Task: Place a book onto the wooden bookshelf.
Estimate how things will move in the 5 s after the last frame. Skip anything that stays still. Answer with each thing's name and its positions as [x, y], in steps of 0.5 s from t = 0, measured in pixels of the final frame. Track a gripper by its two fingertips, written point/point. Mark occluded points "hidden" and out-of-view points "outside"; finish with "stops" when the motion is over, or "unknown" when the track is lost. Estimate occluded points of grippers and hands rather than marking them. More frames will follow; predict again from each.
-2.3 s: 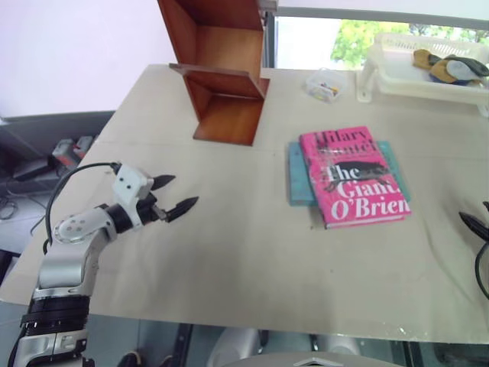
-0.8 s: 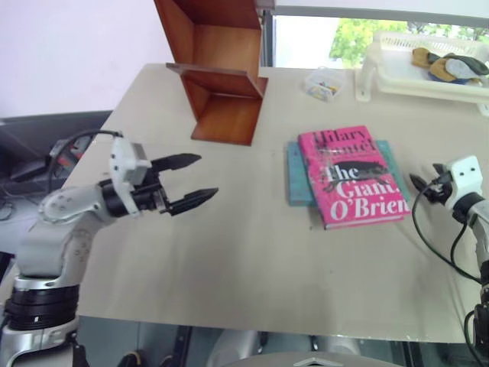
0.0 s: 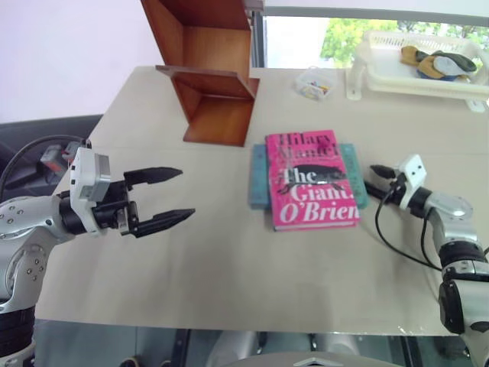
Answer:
pink hardcover book: [310, 180] [292, 182] [288, 183] [274, 186] [268, 188] [266, 188] [257, 189] [251, 189] [252, 188] stops
teal book: [306, 176] [290, 179] [286, 179] [285, 179] [283, 179] [282, 179] [282, 179] [282, 179] [285, 179] stops
left gripper: [183, 172]/[196, 209] [180, 173]/[193, 211] [179, 173]/[191, 211] [179, 176]/[191, 213] [175, 177]/[188, 213] [169, 178]/[182, 214] [156, 181]/[170, 216] [153, 183]/[166, 214] [181, 188]/[188, 199] [204, 182]/[208, 189] [222, 179]/[219, 190]
right gripper: [362, 182]/[370, 167] [357, 170]/[371, 154] [330, 155]/[344, 138] [304, 158]/[313, 137] [314, 172]/[321, 149] [319, 198]/[322, 171] [303, 204]/[302, 177] [301, 208]/[299, 180] [346, 209]/[347, 179] [373, 216]/[375, 182] [383, 222]/[386, 187]

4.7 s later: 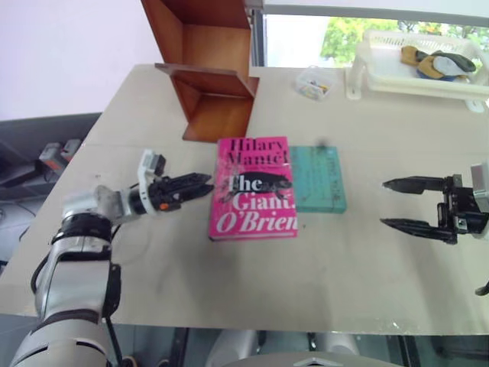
pink hardcover book: [254, 187] [254, 186] [250, 181] [247, 183] [252, 191] [254, 198] [254, 198] [254, 199] [253, 195] [250, 182] [247, 169]
teal book: [287, 179] [287, 177] [284, 174] [281, 174] [287, 182] [290, 188] stops
left gripper: [212, 177]/[215, 187] [222, 180]/[219, 190] [222, 182]/[220, 189] [220, 186]/[217, 191] [224, 191]/[221, 198] [226, 198]/[222, 204] [228, 204]/[225, 207] [226, 201]/[223, 206] [223, 194]/[220, 200] [220, 184]/[217, 190] [217, 175]/[214, 180]

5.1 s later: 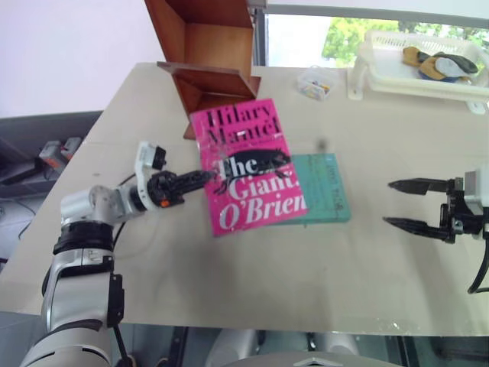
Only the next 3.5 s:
pink hardcover book: [247, 166] [269, 106] [294, 57] [270, 27] [228, 41] [213, 56] [209, 58] [208, 59]
left gripper: [216, 174]/[214, 178] [233, 124]/[230, 118] [251, 81]/[247, 61] [239, 47]/[236, 27] [214, 51]/[212, 36] [197, 72]/[191, 45] [182, 91]/[168, 43] [189, 110]/[173, 58]

